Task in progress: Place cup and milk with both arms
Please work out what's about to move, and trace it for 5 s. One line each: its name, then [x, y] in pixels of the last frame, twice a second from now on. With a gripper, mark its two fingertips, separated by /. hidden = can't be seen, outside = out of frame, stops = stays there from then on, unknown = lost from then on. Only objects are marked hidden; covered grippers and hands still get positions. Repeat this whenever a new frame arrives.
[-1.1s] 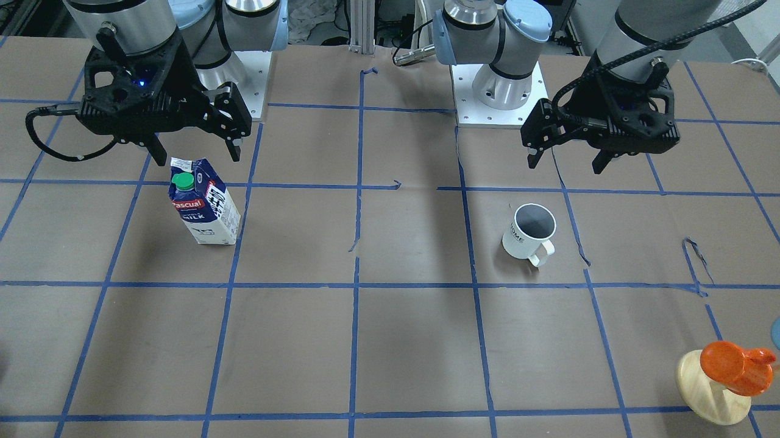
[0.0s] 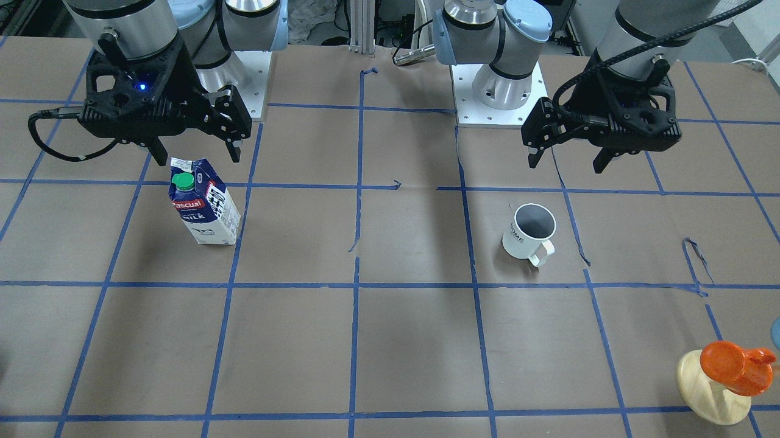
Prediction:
white mug: [530, 235] [530, 235] [530, 235] [530, 235] [530, 235] [530, 235] [530, 235] [531, 235] [539, 244] [548, 254] [504, 273]
robot's left gripper: [592, 169]/[533, 165] [592, 169]/[533, 165] [592, 169]/[533, 165] [598, 174]/[539, 170] [617, 190]/[562, 191] [602, 209]/[557, 212] [586, 211]/[547, 215] [576, 219]/[539, 223] [561, 225]/[544, 227] [565, 237]/[563, 238] [542, 263]/[541, 264]
robot's right gripper: [235, 158]/[168, 161] [235, 158]/[168, 161] [235, 159]/[168, 161] [235, 159]/[169, 161] [235, 160]/[169, 163] [231, 161]/[164, 163] [233, 162]/[167, 164] [236, 163]/[172, 166] [236, 163]/[173, 165] [233, 164]/[174, 165] [207, 169]/[152, 171]

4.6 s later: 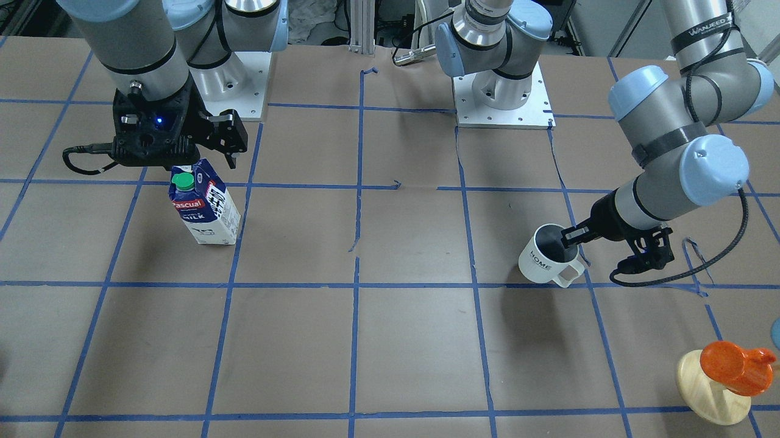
white mug: [550, 255] [494, 277] [438, 298] [392, 316] [363, 322] stops
blue and white milk carton: [205, 203] [205, 203] [205, 203] [204, 206] [200, 211] [219, 252] [243, 300] [279, 311] [308, 315] stops
robot's left gripper: [565, 241]/[564, 242] [531, 268]/[530, 269] [452, 279]/[451, 281] [399, 295]/[398, 297] [372, 300]/[370, 302] [374, 286]/[359, 310] [454, 278]/[415, 309] [522, 253]/[469, 268] [563, 223]/[509, 234] [567, 187]/[514, 198] [569, 170]/[516, 180]
robot's right gripper: [231, 164]/[173, 165] [203, 170]/[149, 171] [212, 175]/[166, 175] [213, 184]/[176, 184] [200, 187]/[180, 187] [191, 212]/[170, 212] [236, 272]/[214, 272] [293, 292]/[271, 292] [316, 289]/[294, 290] [325, 287]/[274, 288] [300, 229]/[236, 230]

